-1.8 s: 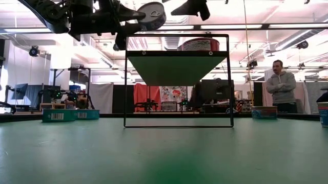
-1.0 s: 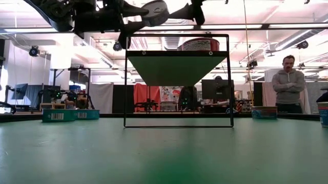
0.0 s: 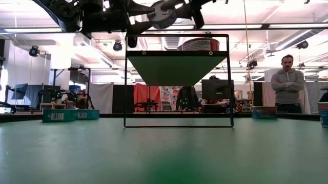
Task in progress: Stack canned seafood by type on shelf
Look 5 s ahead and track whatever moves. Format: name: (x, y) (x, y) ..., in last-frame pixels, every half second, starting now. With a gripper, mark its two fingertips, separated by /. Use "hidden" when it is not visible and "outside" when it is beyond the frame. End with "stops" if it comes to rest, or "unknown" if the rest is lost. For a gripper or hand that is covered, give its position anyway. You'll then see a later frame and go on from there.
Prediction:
dark blue seafood can: (162, 15) (169, 10) (174, 5) hidden hidden hidden hidden hidden hidden hidden hidden
robot's left gripper: (155, 22)/(154, 11) (152, 17)/(149, 14) outside/(152, 7) outside outside outside outside outside outside outside outside
robot's right gripper: (163, 10)/(166, 16) (175, 6)/(177, 14) outside/(174, 4) outside/(168, 2) outside outside outside outside outside/(162, 0) outside/(162, 3) outside/(161, 4)

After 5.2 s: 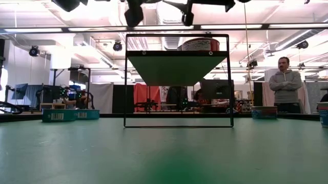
dark blue seafood can: hidden (144, 7) (150, 15) (154, 11) (156, 7) (157, 5) (157, 5) (161, 5) (159, 21) (157, 33) (156, 36)
robot's left gripper: outside (145, 4)/(146, 9) (153, 15)/(154, 20) (155, 9)/(156, 13) (157, 2)/(158, 7) outside/(159, 2) outside/(158, 5) (151, 5)/(153, 16) (131, 2)/(135, 8) (120, 12)/(123, 15) (131, 19)/(133, 23)
robot's right gripper: outside/(163, 2) outside (168, 1)/outside outside outside (161, 7)/outside (161, 4)/outside (166, 8)/(167, 3) (164, 26)/(164, 21) (160, 36)/(160, 31) (161, 41)/(161, 35)

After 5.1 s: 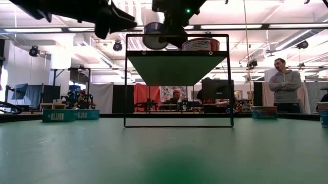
dark blue seafood can: (156, 36) (156, 30) (157, 30) (157, 30) (155, 31) (153, 35) (155, 32) (156, 30) (157, 29) (160, 32) (161, 37)
robot's left gripper: (134, 19)/(136, 24) (139, 17)/(141, 26) (143, 22)/(145, 34) (147, 28)/(148, 34) (145, 28)/(146, 34) (144, 31)/(146, 37) (145, 30)/(146, 36) (147, 27)/(148, 32) (147, 27)/(149, 32) (141, 27)/(145, 40) (139, 28)/(144, 38)
robot's right gripper: (161, 40)/(161, 35) (161, 35)/(161, 29) (161, 35)/(161, 29) (161, 35)/(161, 29) (160, 34)/(161, 27) (157, 30)/(158, 22) (158, 27)/(158, 19) (159, 27)/(160, 20) (160, 28)/(160, 23) (162, 28)/(162, 23) (161, 39)/(162, 35)

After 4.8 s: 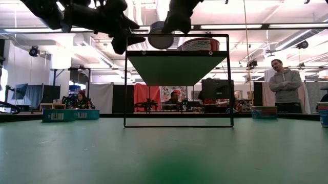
dark blue seafood can: (161, 35) (161, 40) (161, 45) (161, 47) (162, 48) (160, 47) (161, 47) (163, 47) stops
robot's left gripper: (139, 28)/(144, 39) (132, 26)/(137, 35) (114, 13)/(121, 17) stops
robot's right gripper: (163, 33)/(164, 28) (162, 44)/(162, 39) (161, 46)/(161, 41) (163, 47)/(163, 42) (162, 49)/(163, 44) (162, 48)/(163, 43) (161, 45)/(162, 41) (164, 48)/(165, 44) (164, 48)/(164, 43) (162, 47)/(163, 43) (160, 47)/(161, 42)

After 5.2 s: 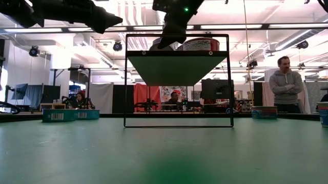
robot's left gripper: (115, 15)/(122, 20) (115, 16)/(122, 20) (125, 18)/(126, 21) (135, 26)/(135, 27) (142, 28)/(142, 28) (139, 36)/(139, 36) (137, 43)/(137, 43) (131, 51)/(131, 51) (127, 60)/(127, 60) (126, 61)/(126, 61) (126, 52)/(126, 52)
robot's right gripper: (160, 47)/(161, 42) (159, 48)/(162, 41) (157, 48)/(160, 41) (157, 48)/(161, 41) (156, 43)/(160, 38) (160, 33)/(162, 39) (164, 40)/(165, 41) (164, 53)/(164, 53) (164, 53)/(164, 53) (164, 53)/(164, 53) (162, 56)/(162, 56)

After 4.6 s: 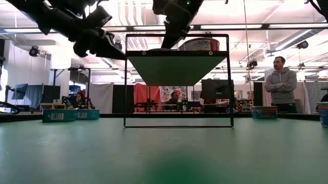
dark blue seafood can: (161, 54) hidden hidden hidden hidden hidden hidden hidden (145, 55) (144, 54) (143, 50)
robot's left gripper: (127, 59)/(127, 59) (126, 50)/(125, 50) (125, 53)/(124, 54) (127, 53)/(125, 54) (127, 44)/(125, 46) (125, 38)/(122, 43) (129, 47)/(125, 56) (134, 49)/(130, 63) (139, 58)/(134, 73) (140, 57)/(136, 70) (137, 56)/(135, 64)
robot's right gripper: (163, 52)/(163, 52) (161, 58)/(161, 58) (154, 57)/(154, 57) (149, 56)/(149, 56) (156, 55)/(156, 55) (155, 58)/(155, 58) (155, 58)/(155, 58) (155, 58)/(155, 58) (155, 58)/(155, 58) (154, 57)/(154, 57) (153, 56)/(153, 56)

